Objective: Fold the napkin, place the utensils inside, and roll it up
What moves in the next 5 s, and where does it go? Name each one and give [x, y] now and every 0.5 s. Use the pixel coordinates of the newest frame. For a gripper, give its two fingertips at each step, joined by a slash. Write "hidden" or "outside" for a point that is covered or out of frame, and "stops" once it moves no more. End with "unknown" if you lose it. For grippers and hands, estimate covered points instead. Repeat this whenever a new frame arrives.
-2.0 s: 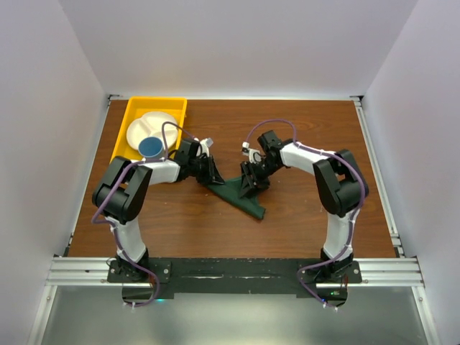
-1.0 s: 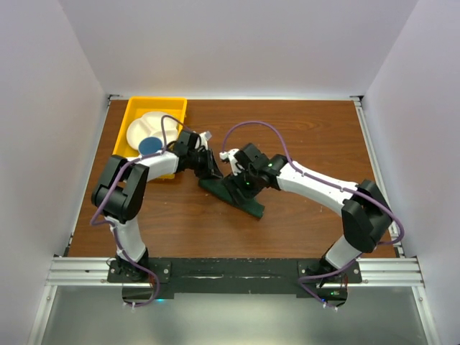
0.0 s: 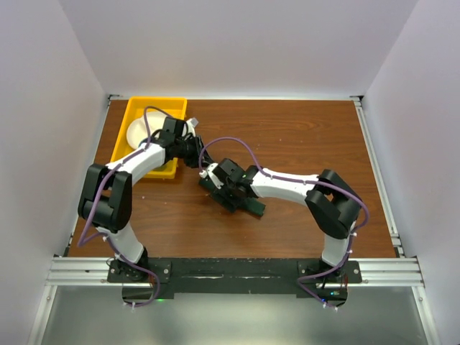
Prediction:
robot's left gripper: [211, 165]/[214, 164] [210, 169]/[213, 167] [211, 168]/[214, 167] [228, 174]/[231, 173] [228, 178]/[230, 178] [228, 178]/[230, 177] [228, 173]/[230, 172] [216, 157]/[218, 156] [208, 160]/[211, 159] [207, 165]/[210, 164] [212, 166]/[215, 165]
robot's right gripper: [229, 208]/[238, 195] [232, 202]/[235, 198] [233, 197]/[235, 196] [236, 200]/[238, 201] [238, 197]/[243, 199] [248, 196]/[258, 194] [258, 205]/[263, 203] [252, 196]/[266, 188] [235, 199]/[247, 186] [237, 196]/[240, 193] [233, 195]/[235, 195]

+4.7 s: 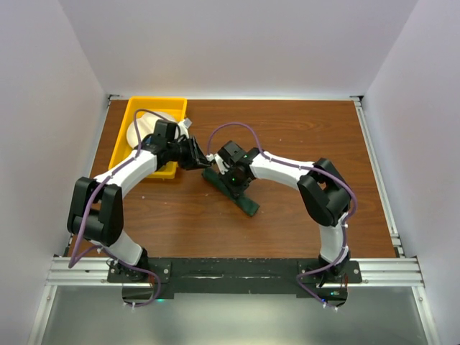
dark green napkin: [230, 191] [233, 192] [235, 192] [235, 192] [232, 193] [229, 193] [229, 193] [229, 193] [230, 195] [231, 197] [235, 200]
robot's left gripper: [207, 166]/[210, 164] [220, 170]/[223, 168] [225, 174]/[227, 172] [224, 172]/[227, 171] [220, 171]/[223, 169] [200, 153]/[205, 151] [197, 158]/[201, 156] [197, 159]/[202, 156] [195, 158]/[199, 155] [212, 166]/[216, 164] [221, 179]/[225, 177]
robot's right gripper: [234, 196]/[236, 195] [234, 197]/[236, 197] [235, 196]/[239, 197] [247, 206]/[256, 204] [246, 200]/[260, 192] [222, 200]/[234, 186] [223, 202]/[232, 189] [227, 200]/[232, 192] [228, 195]/[229, 193] [226, 202]/[228, 202] [233, 201]/[235, 202]

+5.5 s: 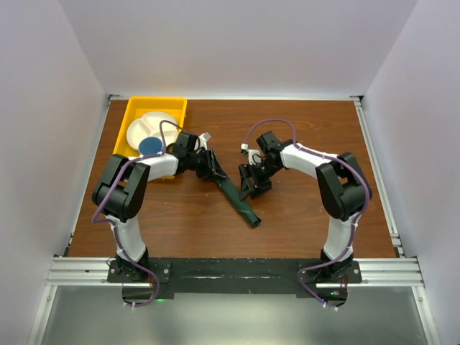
robot's left gripper: [222, 178]/[226, 176] [221, 177]/[225, 176] [212, 166]/[217, 164] [194, 163]/[199, 161] [195, 165]/[200, 162] [197, 164]/[201, 162] [222, 169]/[226, 167] [229, 169]/[232, 167] [229, 173]/[232, 172] [230, 169]/[233, 168] [231, 173]/[233, 172]
robot's right gripper: [240, 199]/[250, 198] [254, 212]/[263, 209] [240, 198]/[255, 187] [231, 207]/[243, 193] [236, 199]/[241, 193] [229, 198]/[230, 197] [230, 200]/[230, 200] [235, 198]/[236, 198] [236, 197]/[236, 197] [236, 195]/[237, 196] [237, 193]/[243, 195]

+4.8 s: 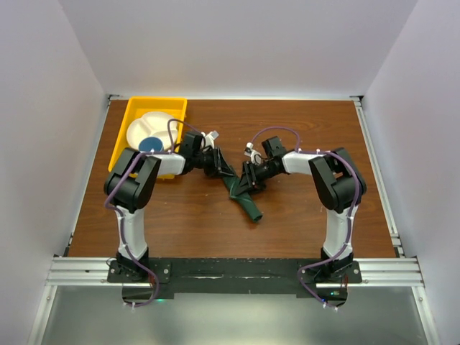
robot's left gripper: [231, 174]/[233, 174] [230, 172]/[232, 172] [238, 170]/[241, 169] [239, 177]/[241, 177] [236, 191]/[238, 191] [236, 193]/[237, 193] [235, 193]/[236, 193] [235, 185]/[237, 185] [212, 176]/[215, 176] [205, 179]/[209, 178] [202, 177]/[206, 176]
robot's right gripper: [236, 194]/[240, 196] [240, 196]/[248, 197] [241, 198]/[250, 198] [238, 200]/[244, 200] [238, 200]/[245, 200] [238, 215]/[241, 215] [240, 221]/[245, 221] [239, 184]/[251, 185] [238, 191]/[250, 192] [232, 197]/[244, 196] [229, 199]/[245, 195]

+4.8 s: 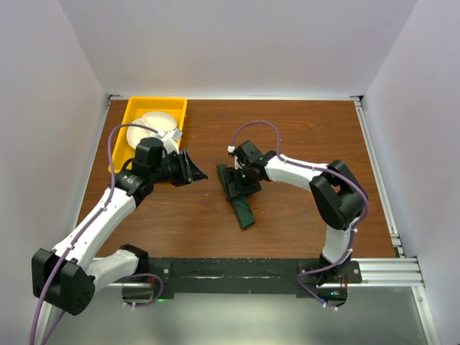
dark green napkin: [236, 196] [232, 193] [228, 191] [208, 159] [203, 144] [205, 144] stops
robot's left gripper: [203, 177]/[206, 177] [201, 177]/[205, 176] [200, 178]/[203, 178] [197, 180]/[200, 179] [196, 182]/[199, 181] [195, 172]/[198, 172] [195, 166]/[199, 165] [212, 148]/[215, 148] [222, 143]/[225, 144] [225, 145]/[231, 146] [225, 143]/[230, 144]
robot's right gripper: [229, 199]/[244, 195] [230, 200]/[244, 195] [223, 192]/[233, 189] [202, 158]/[211, 159] [194, 141]/[208, 146] [198, 145]/[219, 149] [228, 130]/[251, 133] [256, 152]/[278, 155] [273, 161]/[296, 164] [278, 165]/[301, 168] [278, 165]/[301, 168]

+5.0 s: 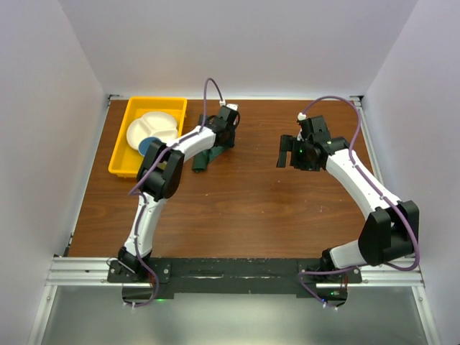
robot's left gripper: [225, 143]/[230, 144] [227, 142]/[227, 142] [218, 133]/[218, 133] [214, 139]/[214, 139] [209, 135]/[209, 135] [203, 137]/[203, 137] [198, 137]/[198, 137] [197, 137]/[197, 137] [193, 140]/[193, 140] [192, 141]/[194, 140] [195, 129]/[199, 128]
robot's right gripper: [278, 165]/[301, 168] [277, 166]/[299, 169] [273, 170]/[294, 172] [272, 170]/[293, 173] [272, 171]/[293, 174] [271, 171]/[292, 174] [263, 172]/[283, 175] [225, 154]/[232, 156] [203, 147]/[204, 147] [197, 145]/[198, 146] [197, 149]/[197, 149]

